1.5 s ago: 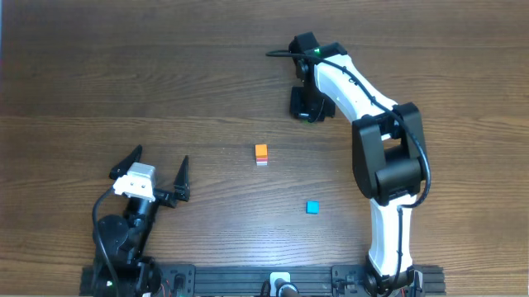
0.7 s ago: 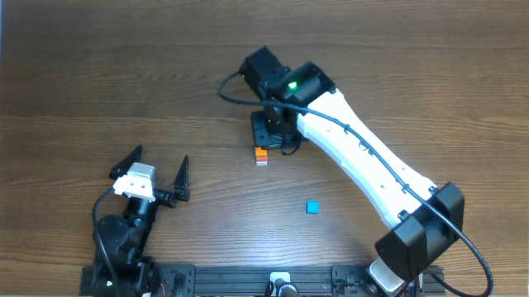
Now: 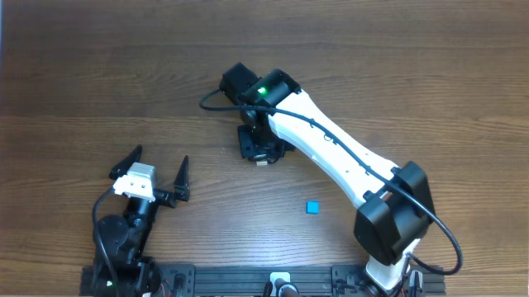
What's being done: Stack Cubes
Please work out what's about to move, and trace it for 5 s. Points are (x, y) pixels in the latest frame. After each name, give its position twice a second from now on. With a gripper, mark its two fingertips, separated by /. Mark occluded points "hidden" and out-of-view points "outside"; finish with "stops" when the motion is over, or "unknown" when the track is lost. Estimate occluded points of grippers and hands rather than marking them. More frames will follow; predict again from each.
robot's right gripper: (259, 157)/(265, 156) (254, 155)/(260, 154) (255, 155)/(261, 154) (256, 152)/(262, 152) (256, 149)/(262, 149) (257, 149)/(263, 148) (258, 149)/(264, 149) (246, 150)/(275, 147) (239, 150)/(278, 146) (277, 152)/(322, 148) (294, 192)/(334, 191)

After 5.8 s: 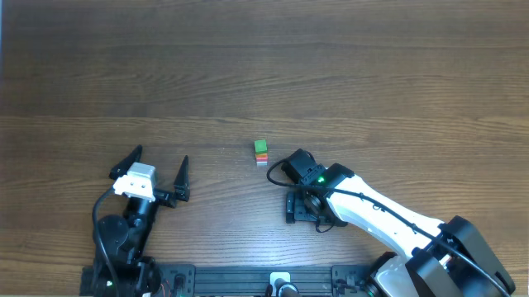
robot's right gripper: (293, 214)/(327, 216) (297, 210)/(324, 211) (304, 210)/(318, 210) (307, 210)/(315, 210) (304, 193)/(310, 193) (292, 138)/(298, 138) (265, 137)/(271, 137) (256, 146)/(263, 146) stops

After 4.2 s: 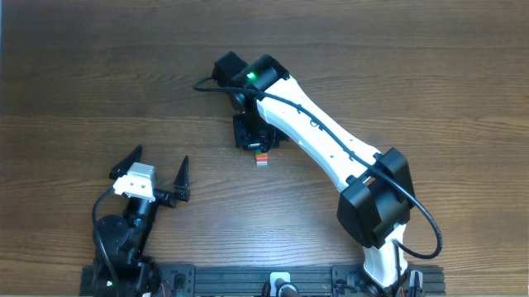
robot's right gripper: (256, 148)/(262, 147) (257, 147)/(263, 147) (257, 147)/(263, 146) (257, 148)/(263, 147) (250, 149)/(269, 146) (236, 143)/(276, 138) (316, 53)/(363, 52) (402, 60)/(465, 60) (386, 158)/(439, 160) (375, 163)/(426, 164) (375, 163)/(425, 164)

